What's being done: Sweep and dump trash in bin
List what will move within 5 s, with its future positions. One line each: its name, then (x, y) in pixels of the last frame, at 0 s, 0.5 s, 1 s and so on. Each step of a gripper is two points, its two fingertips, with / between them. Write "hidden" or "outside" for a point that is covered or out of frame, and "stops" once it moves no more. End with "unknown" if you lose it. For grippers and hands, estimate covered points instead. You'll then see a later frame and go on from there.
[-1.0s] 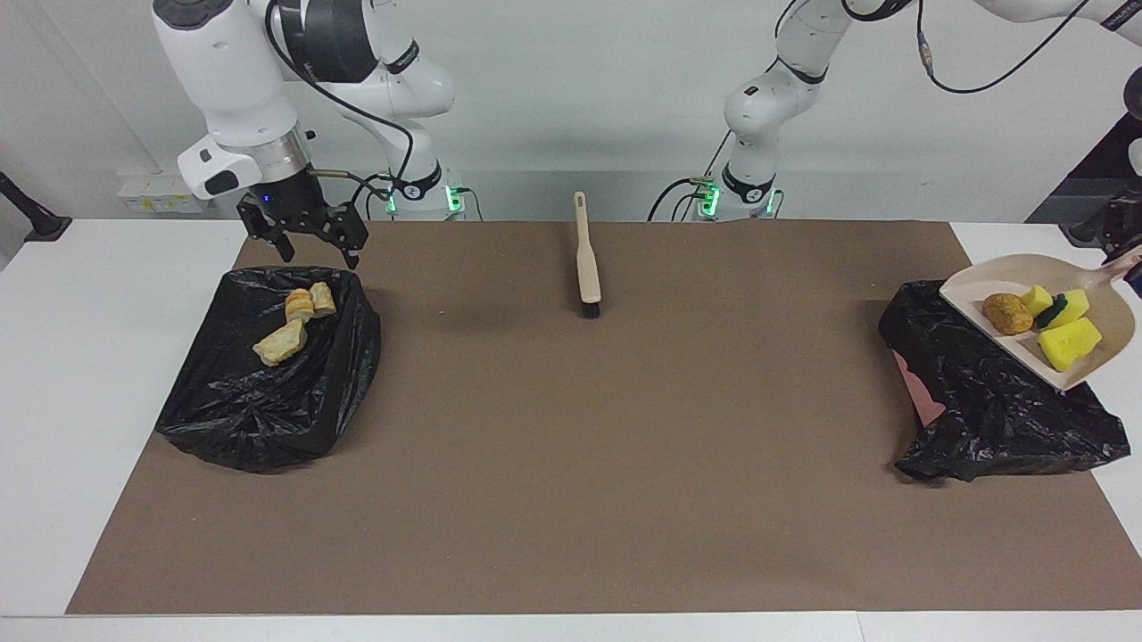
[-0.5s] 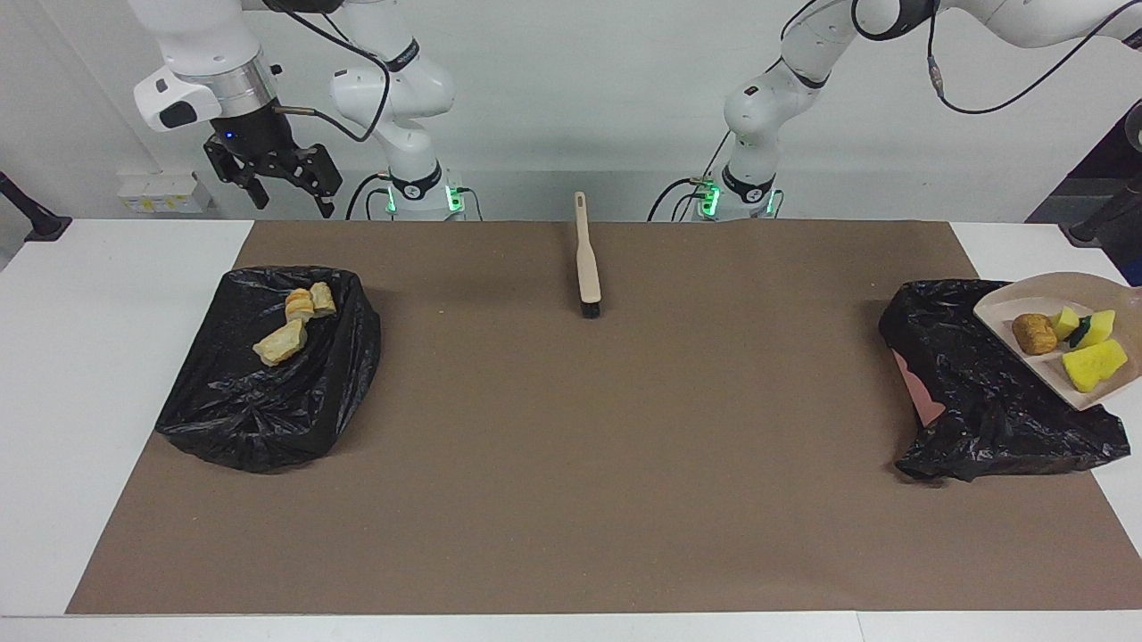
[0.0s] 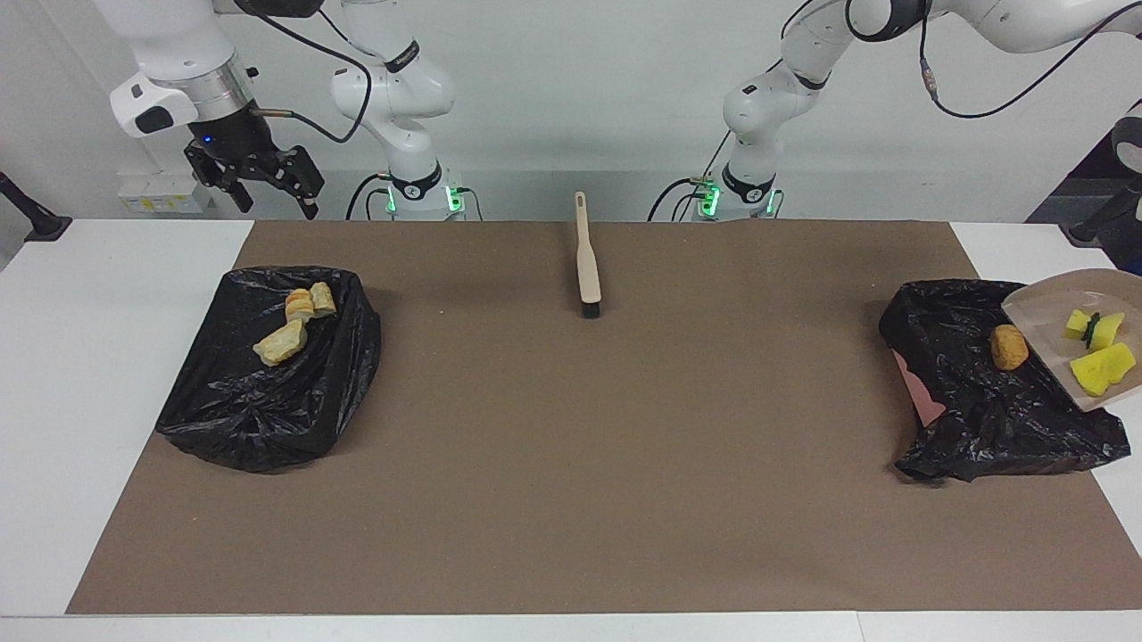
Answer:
beige dustpan: (1092, 333) (1108, 317) (1117, 305) (1086, 314) (981, 360) (856, 392) (736, 427) (658, 465) (632, 475) (619, 472) (619, 465)
yellow-green sponge piece: (1081, 326) (1047, 335) (1024, 341) (1024, 341) hidden (1024, 341) stops
yellow-green sponge piece: (1105, 332) (1068, 346) (1044, 355) (1044, 355) hidden (1044, 355) stops
large yellow sponge piece: (1103, 367) (1078, 375) (1064, 385) (1069, 396) stops
robot's left gripper: outside outside outside outside (1075, 286)/(1094, 300) (900, 307)/(920, 317) (740, 342)/(760, 348) (653, 383)/(671, 385) (621, 401)/(639, 403) (613, 394)/(630, 395) (626, 386)/(676, 387)

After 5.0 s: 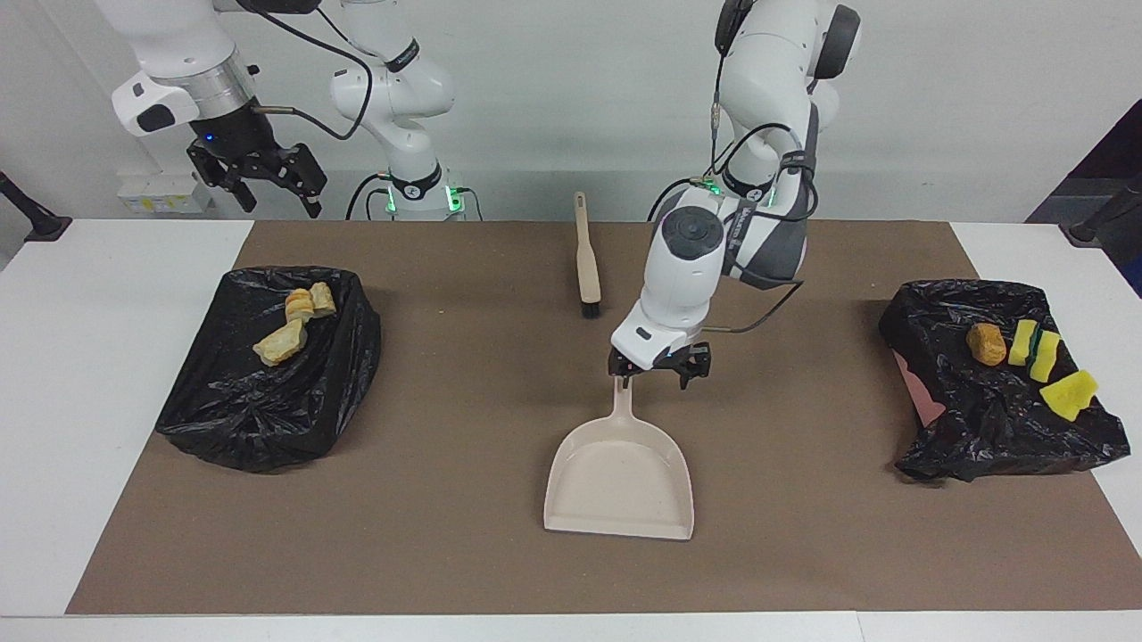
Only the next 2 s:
robot's left gripper: (626, 386)/(676, 387) (779, 341)/(840, 345) (873, 264)/(940, 270) (895, 243)/(964, 250) (892, 240)/(960, 247)

